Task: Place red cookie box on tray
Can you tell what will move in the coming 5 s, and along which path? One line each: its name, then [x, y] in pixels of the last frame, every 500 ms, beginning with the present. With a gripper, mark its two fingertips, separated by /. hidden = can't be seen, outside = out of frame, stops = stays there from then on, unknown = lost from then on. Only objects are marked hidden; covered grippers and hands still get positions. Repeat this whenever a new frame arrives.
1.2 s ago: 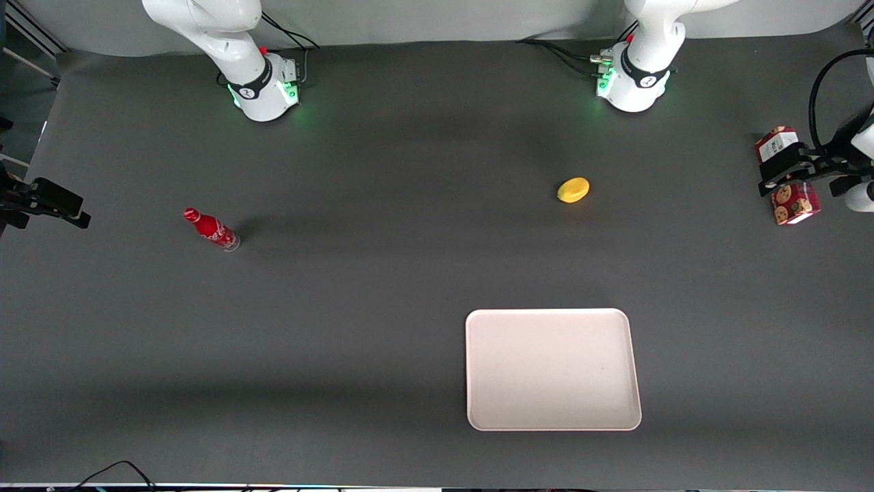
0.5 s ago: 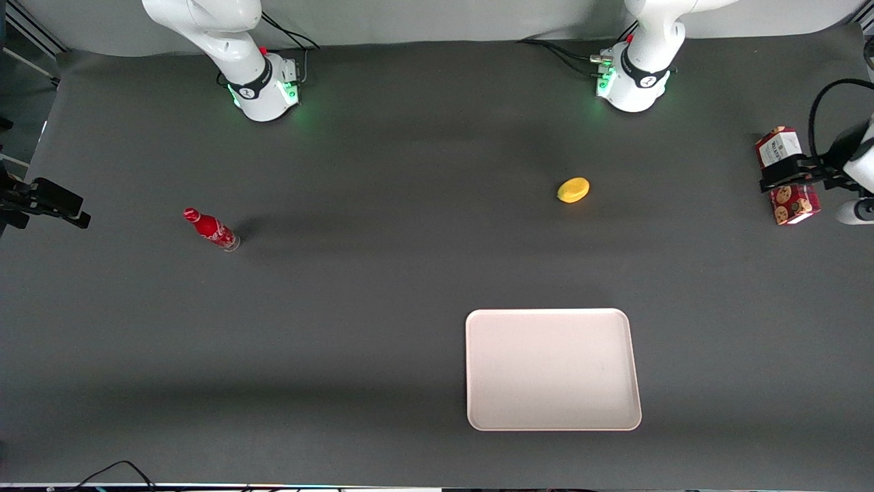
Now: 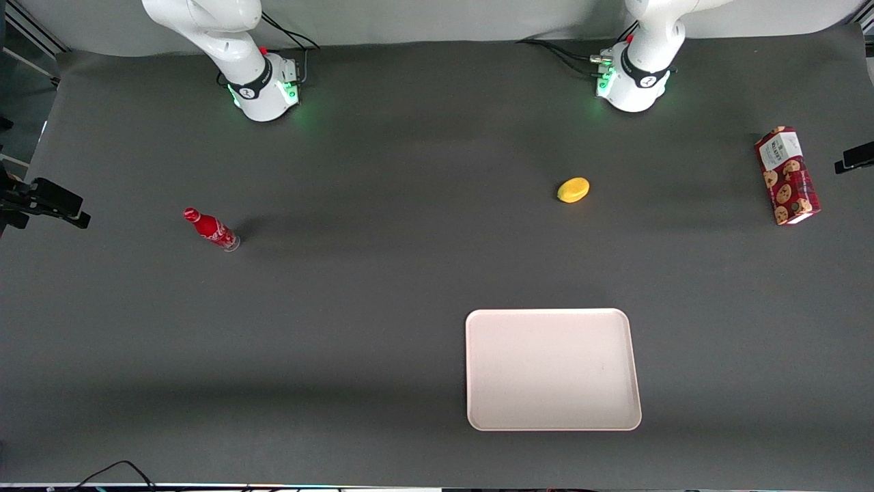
red cookie box: [787, 176] [787, 176] [787, 176] [787, 177] [788, 178] [788, 179] [827, 215] [756, 269] [683, 322] [635, 357] [626, 360]
gripper: [837, 167]/outside [828, 159]/[873, 158] [797, 158]/[838, 157] [778, 163]/[816, 162] [772, 165]/[796, 164] [780, 168]/[786, 167] [821, 201]/[825, 201] [784, 249]/[789, 249] [672, 317]/[676, 317] [621, 345]/[625, 345] [618, 351]/[622, 351]

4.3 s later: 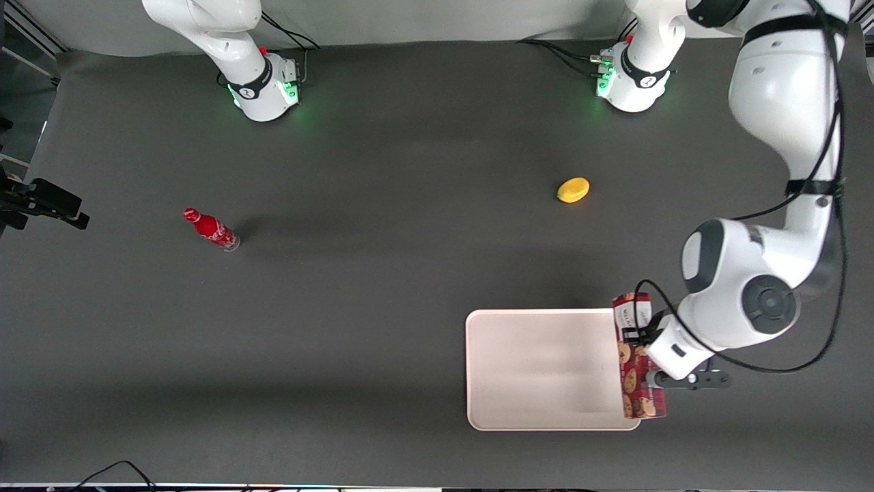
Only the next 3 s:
red cookie box: [638, 355] [629, 359] [621, 362] stops
gripper: [633, 341]/[637, 341] [619, 351]/[623, 351] [613, 353]/[621, 352] [611, 362]/[648, 360] [682, 323]/[730, 317] [736, 232]/[791, 227] [757, 183]/[817, 178]

